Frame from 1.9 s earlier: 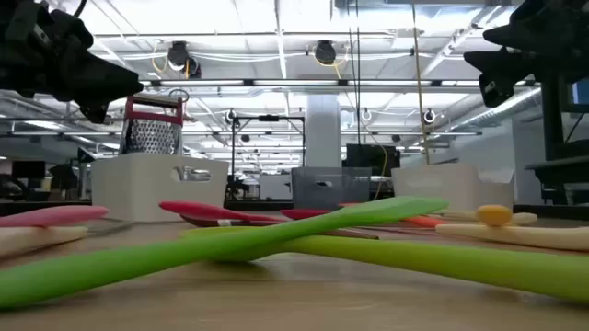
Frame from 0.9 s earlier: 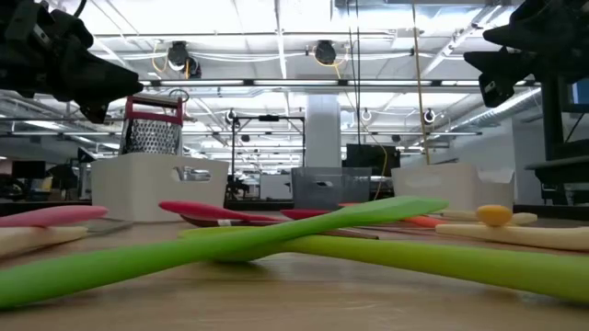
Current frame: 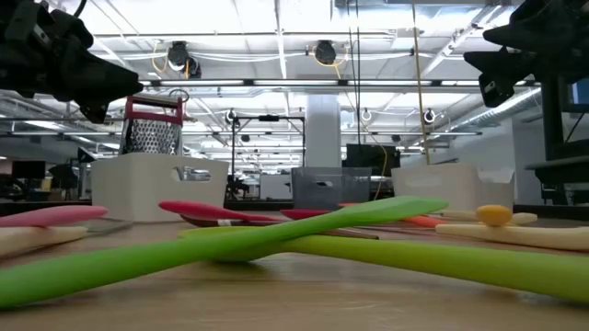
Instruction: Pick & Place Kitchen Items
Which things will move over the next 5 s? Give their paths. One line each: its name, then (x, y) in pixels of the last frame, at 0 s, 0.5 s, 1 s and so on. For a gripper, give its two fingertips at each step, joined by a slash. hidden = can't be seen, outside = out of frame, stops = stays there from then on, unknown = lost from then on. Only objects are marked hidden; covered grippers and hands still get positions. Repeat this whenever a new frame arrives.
robot's right gripper: (480, 36)/(464, 56) (480, 37)/(464, 56) (474, 39)/(460, 60) (471, 34)/(458, 54) (468, 15)/(455, 37) outside/(415, 16) (412, 60)/(403, 75) (462, 131)/(444, 138) (467, 183)/(447, 182) (466, 210)/(449, 204) (481, 227)/(464, 218)

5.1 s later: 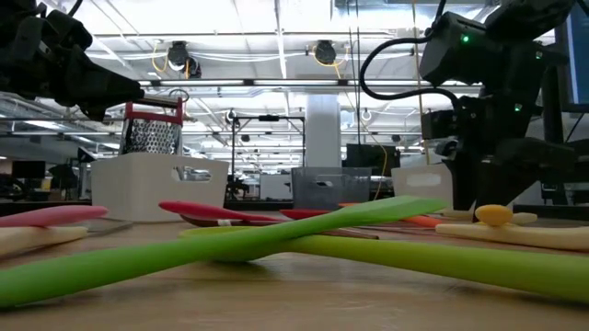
knife with cream handle: (463, 215) (470, 215) (431, 147) (391, 80) (372, 34) (366, 4) (354, 11) (355, 5) (354, 2) (338, 4) (318, 10)
robot's left gripper: (143, 94)/(139, 88) (143, 94)/(139, 88) (145, 85)/(141, 78) (139, 23)/(133, 10) (150, 14)/outside outside outside outside (317, 5)/outside (314, 18)/outside (328, 36)/(336, 2)
robot's right gripper: (482, 227)/(465, 219) (475, 224)/(471, 223) (455, 197)/(453, 197) (395, 106)/(393, 110) outside/(362, 1) outside/(356, 2) (348, 11)/(347, 18) outside outside outside outside/(309, 5)

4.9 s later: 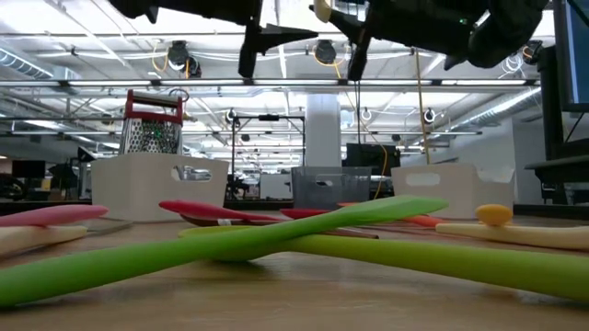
knife with cream handle: (320, 8) (313, 18) (313, 25) (312, 33) (266, 50) (220, 66) (176, 80) (144, 85) (140, 99) (161, 118) (167, 127)
robot's left gripper: (320, 32)/outside (329, 38)/(336, 5) (324, 46)/(332, 19) (326, 40)/(329, 31) (314, 73)/(318, 64) (274, 82)/(279, 75) (181, 94)/(188, 89) (140, 95)/(149, 91) (139, 112)/(150, 110) (173, 121)/(183, 120) (181, 121)/(190, 121)
robot's right gripper: outside/(313, 4) (308, 5)/(307, 12) (307, 11)/(306, 19) (306, 12)/(304, 28) (303, 34)/(303, 54) (304, 57)/(305, 76) (310, 92)/(313, 109) (313, 79)/(316, 91) (344, 19)/(345, 30) (363, 24)/(363, 35) (370, 28)/(370, 39)

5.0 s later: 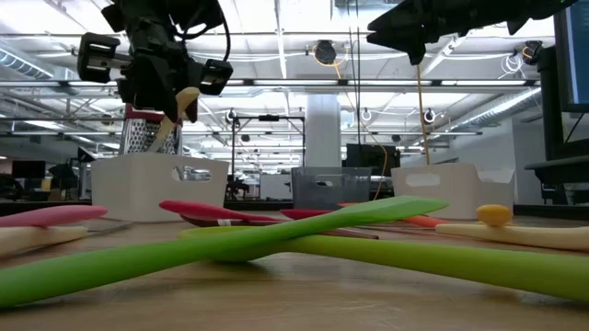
knife with cream handle: (167, 127) (171, 133) (172, 173) stops
robot's left gripper: (181, 121)/(190, 121) (180, 128)/(194, 129) (175, 139)/(204, 138) (216, 107)/(241, 98) (238, 74)/(259, 50) (234, 81)/(253, 56) (223, 83)/(238, 59) (215, 77)/(228, 54) (218, 72)/(232, 47) (218, 74)/(233, 50) (219, 75)/(233, 52)
robot's right gripper: (370, 28)/(370, 39) (371, 29)/(370, 40) (371, 30)/(370, 41) (372, 35)/(371, 45) (374, 45)/(374, 55) (392, 81)/(391, 90) (409, 80)/(407, 93) (435, 85)/(419, 96) (547, 147)/(517, 155) outside outside

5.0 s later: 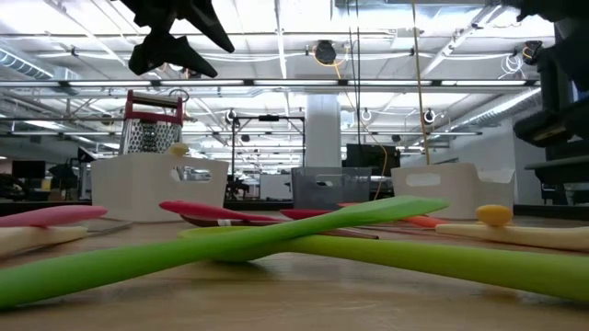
teal silicone spatula: hidden hidden hidden hidden (582, 161) (489, 118) (385, 76) (333, 38) (329, 36) (314, 46) (312, 45)
robot's left gripper: (219, 75)/(233, 52) (218, 75)/(231, 53) (218, 75)/(231, 53) (219, 75)/(231, 53) (220, 74)/(232, 52) (247, 38)/(257, 6) (283, 46)/(295, 11) (308, 51)/(318, 17) (307, 41)/(316, 4) (304, 60)/(316, 24) (314, 66)/(322, 43)
robot's right gripper: outside outside outside outside outside (468, 114)/(463, 113) (374, 80)/(372, 77) (330, 44)/(328, 41) (325, 42)/(323, 39) (313, 50)/(311, 47) (310, 50)/(308, 47)

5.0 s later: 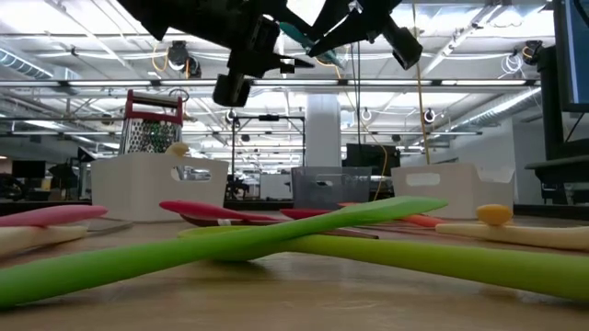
teal silicone spatula: (312, 45) (313, 52) (291, 98) (297, 91) (313, 110) (328, 129) (327, 140) (322, 148) (320, 154) (323, 162) (325, 166)
robot's left gripper: (314, 66)/(322, 43) (319, 53)/(320, 52) (298, 105)/(299, 103) (313, 95)/(313, 94) (323, 108)/(323, 107) (346, 122)/(346, 121) (350, 135)/(350, 134) (341, 142)/(342, 140) (339, 145)/(340, 141) (335, 150)/(341, 139) (340, 141)/(350, 121)
robot's right gripper: (310, 50)/(308, 47) (314, 56)/(308, 47) (329, 52)/(323, 39) (384, 85)/(380, 80) (402, 57)/(402, 56) (419, 73)/(419, 73) (433, 64)/(433, 64) (436, 57)/(436, 57) stops

